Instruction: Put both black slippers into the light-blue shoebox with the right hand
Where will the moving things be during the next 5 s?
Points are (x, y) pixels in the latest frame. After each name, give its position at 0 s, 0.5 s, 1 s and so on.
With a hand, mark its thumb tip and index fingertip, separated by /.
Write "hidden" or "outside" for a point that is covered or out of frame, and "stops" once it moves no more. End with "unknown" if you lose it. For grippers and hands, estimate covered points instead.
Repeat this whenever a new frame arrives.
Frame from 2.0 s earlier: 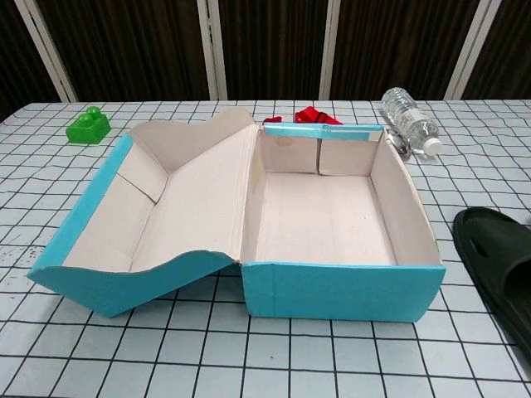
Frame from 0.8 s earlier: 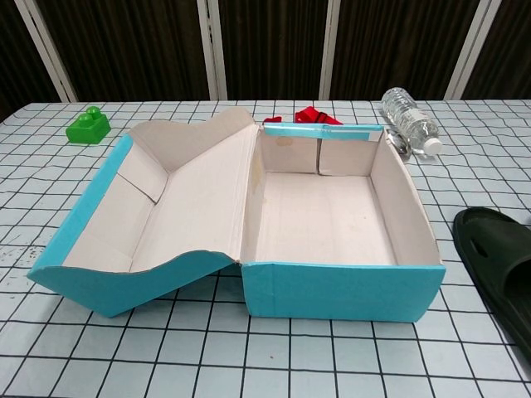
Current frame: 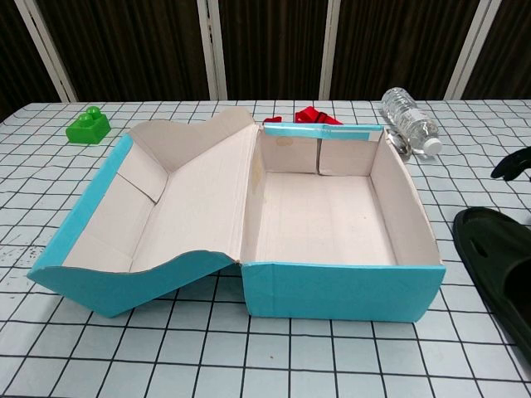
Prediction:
black slipper: (513, 284) (513, 284) (513, 284) (513, 284) (513, 284) (512, 282) (509, 278) (512, 252) (511, 239) (492, 176) (431, 77)
right robot hand: (529, 253)/(492, 176) (529, 257)/(470, 180) (529, 275)/(474, 197) (529, 284)/(468, 214) (529, 285)/(464, 221) (519, 274)/(472, 217) (510, 256)/(474, 209) (514, 232)/(483, 185) (512, 217)/(483, 170) (491, 136)/(461, 86) (441, 37)/(413, 13)

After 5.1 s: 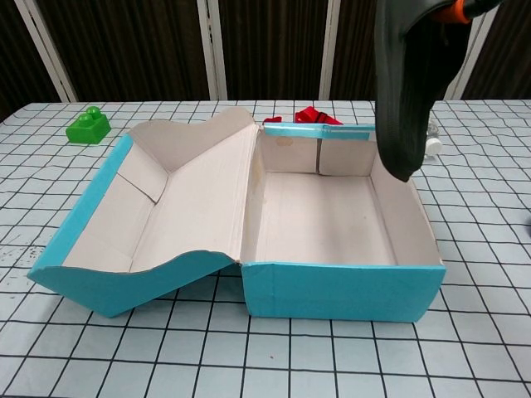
black slipper: (417, 56) (360, 95) (334, 133) (324, 164) (311, 188) (300, 204) (296, 219) (298, 235) (303, 251) (304, 255) (305, 256)
light-blue shoebox: (247, 221) (247, 221) (247, 221) (247, 222) (247, 226) (247, 232) (248, 239) (247, 250) (246, 262) (249, 267) (249, 268)
right robot hand: (430, 17)/(402, 0) (372, 63)/(352, 3) (346, 110)/(336, 34) (336, 145)/(326, 73) (321, 171)/(308, 102) (308, 186)/(297, 121) (303, 200)/(292, 138) (304, 214)/(292, 157) (307, 227)/(291, 177) (309, 231)/(290, 180) (321, 242)/(291, 177)

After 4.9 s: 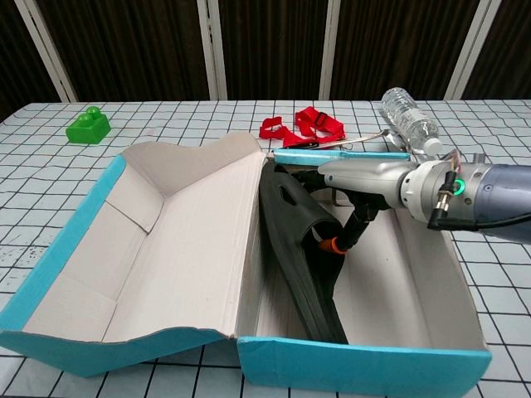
black slipper: (304, 257) (312, 252) (320, 254) stops
right robot hand: (319, 245)/(290, 178) (333, 229)/(296, 172) (351, 221)/(311, 166) (386, 214)/(340, 156) (452, 144)/(403, 85) outside outside outside outside outside outside

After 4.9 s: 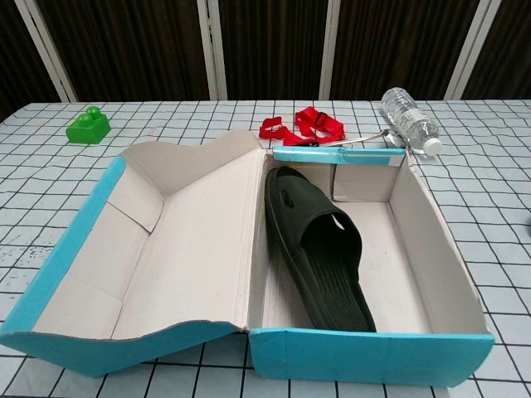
black slipper: hidden hidden hidden hidden (529, 196) (529, 107) (518, 79) (492, 82) (469, 108) (444, 161) (414, 199)
right robot hand: outside outside outside outside outside outside outside outside (485, 112)/(452, 87) (467, 134)/(434, 109) (426, 172)/(408, 142)

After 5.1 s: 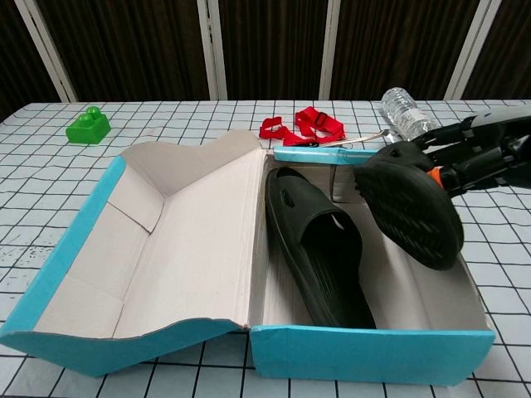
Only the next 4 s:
black slipper: (319, 253) (328, 245) (328, 251) (325, 260) (325, 260) (321, 256) (334, 259) (347, 260) (349, 260)
black slipper: (408, 203) (397, 242) (389, 257) (388, 263) (387, 261) (383, 252) (397, 256) (411, 258) (413, 259)
light-blue shoebox: (252, 263) (272, 259) (270, 265) (266, 277) (265, 279) (258, 276) (274, 278) (286, 277) (288, 276)
right robot hand: (417, 179)/(403, 148) (404, 244)/(398, 189) (392, 279)/(393, 207) (396, 293)/(388, 212) (401, 297)/(385, 211) (403, 287)/(373, 194) (429, 279)/(385, 187) (457, 260)/(406, 176) outside

